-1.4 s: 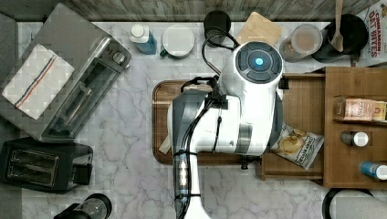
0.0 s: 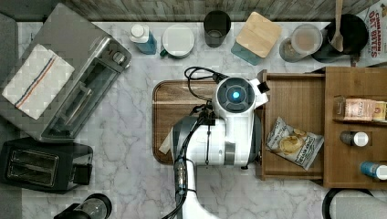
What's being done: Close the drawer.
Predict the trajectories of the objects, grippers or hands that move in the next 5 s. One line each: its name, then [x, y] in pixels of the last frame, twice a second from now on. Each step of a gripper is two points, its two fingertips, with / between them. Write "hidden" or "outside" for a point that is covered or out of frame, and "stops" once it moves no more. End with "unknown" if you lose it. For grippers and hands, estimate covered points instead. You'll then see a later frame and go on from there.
wooden drawer with black handle: [293, 125] [293, 125] [293, 125] [293, 125] [293, 125] [298, 125] [308, 125] [324, 125] [351, 125] stops
bag of potato chips: [294, 143] [294, 143] [294, 143] [294, 143] [294, 143] [299, 144] [307, 144] [322, 144] hidden hidden hidden
gripper: [230, 112]/[225, 110] [230, 112]/[224, 111] [228, 110]/[224, 109] [218, 113]/[214, 113] [218, 117]/[213, 117] [233, 118]/[229, 119] [256, 122]/[252, 122] [272, 124]/[267, 124] [297, 121]/[292, 121] [300, 119]/[296, 120] [301, 119]/[296, 120]

